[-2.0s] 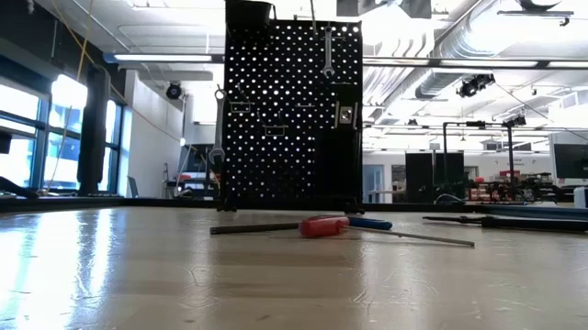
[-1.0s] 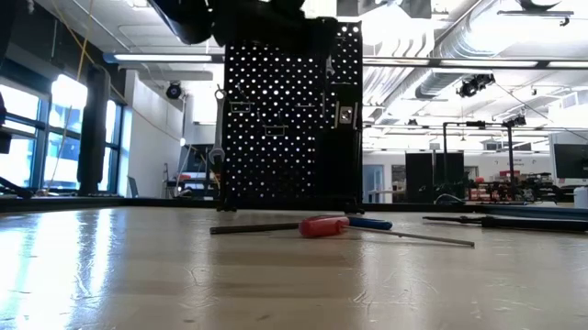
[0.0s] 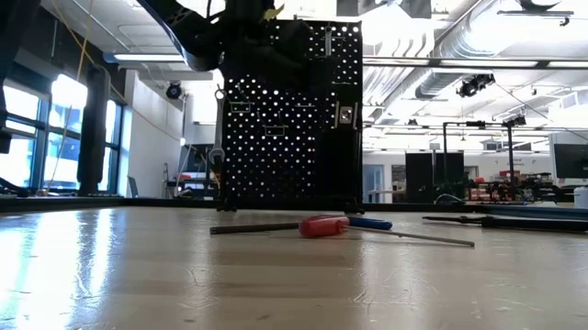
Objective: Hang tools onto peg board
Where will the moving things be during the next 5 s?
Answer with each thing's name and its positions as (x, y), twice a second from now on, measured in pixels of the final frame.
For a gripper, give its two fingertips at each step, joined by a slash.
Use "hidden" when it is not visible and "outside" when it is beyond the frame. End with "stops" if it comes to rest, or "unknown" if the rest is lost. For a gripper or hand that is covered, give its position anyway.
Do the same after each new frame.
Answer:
robot's left gripper: (331, 76)/(335, 76) (333, 80)/(336, 80) (330, 80)/(338, 80) (333, 64)/(343, 66) (329, 20)/(339, 21) (337, 2)/(344, 0) (346, 25)/(347, 19) (363, 91)/(363, 90) (360, 106)/(360, 105) (346, 122)/(345, 123) (334, 131)/(334, 134)
robot's right gripper: outside outside outside outside outside (527, 39)/(508, 51) outside outside outside outside outside

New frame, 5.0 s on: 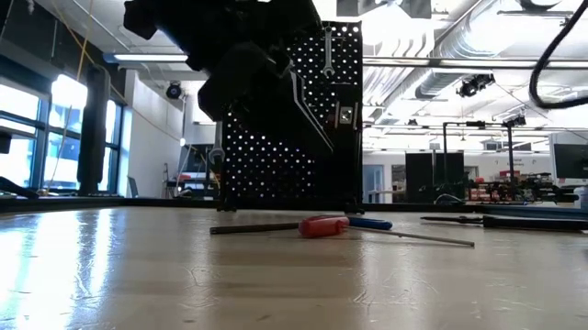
black clamp-like tool: hidden (581, 150) (568, 93) (547, 64) (515, 47) (492, 29) hidden hidden hidden hidden hidden
robot's left gripper: (334, 131)/(334, 134) (333, 132)/(333, 135) (310, 154)/(311, 157) (280, 84)/(280, 80) (220, 47)/(219, 40) (203, 32)/(200, 23) (200, 29)/(197, 19) (199, 27)/(195, 18) (200, 27)/(196, 17) outside outside
robot's right gripper: outside outside (584, 79)/(584, 79) (541, 48)/(541, 48) (507, 32)/(507, 32) outside outside outside outside outside outside

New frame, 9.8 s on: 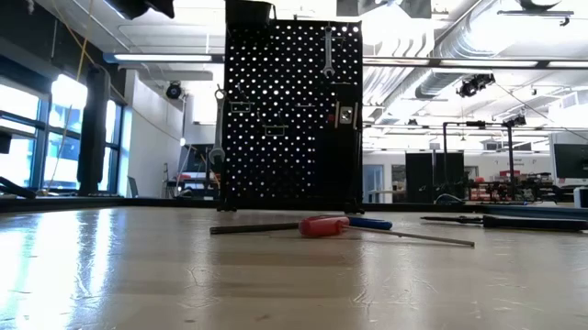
robot's right gripper: outside outside outside outside outside outside outside outside outside outside (353, 1)/(358, 13)

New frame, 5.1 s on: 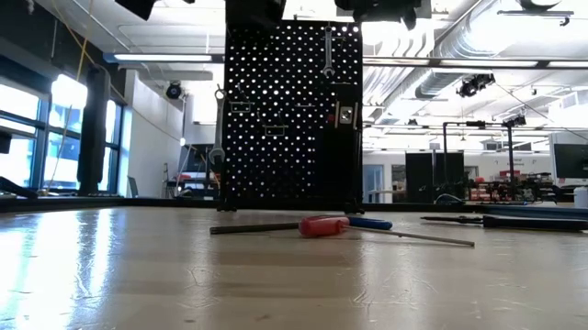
black clamp-like tool: (354, 16) (352, 22) (349, 27) (347, 33) (346, 41) (342, 46) (345, 49) stops
robot's left gripper: outside outside outside outside outside outside outside outside outside outside (289, 49)/(269, 26)
robot's right gripper: (353, 4)/(358, 16) (355, 17)/(359, 28) (348, 33)/(352, 43) (355, 29)/(359, 39) (356, 35)/(360, 45) (348, 45)/(352, 54) (355, 45)/(359, 54) (353, 50)/(357, 58) (352, 53)/(358, 64) (367, 56)/(375, 66) (416, 34)/(421, 50)

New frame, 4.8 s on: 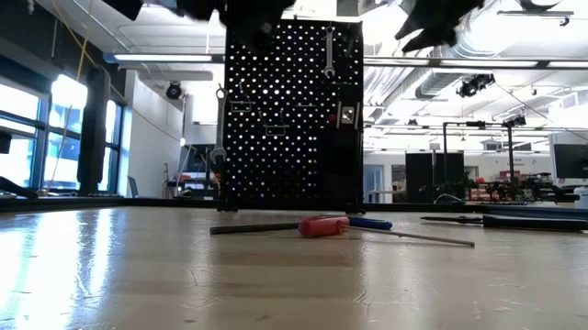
black needle-nose pliers: (509, 223) (509, 223) (509, 223) (509, 223) (507, 223) (506, 223) (474, 153) (409, 59) (400, 40) (391, 22) (374, 15)
robot's left gripper: outside (286, 166)/(269, 156) (301, 201)/(298, 203) (300, 200)/(300, 204) (300, 196)/(301, 202) (309, 188)/(310, 194) (319, 159)/(321, 164) (290, 55)/(291, 53) outside outside outside
robot's right gripper: (394, 38)/(401, 51) (439, 41)/(439, 61) (448, 126)/(443, 149) (478, 183)/(468, 193) (522, 214)/(512, 213) (527, 236)/(525, 235) (464, 151)/(461, 152) (420, 60)/(418, 65) (400, 18)/(397, 22) (393, 8)/(390, 12) (382, 16)/(380, 18)

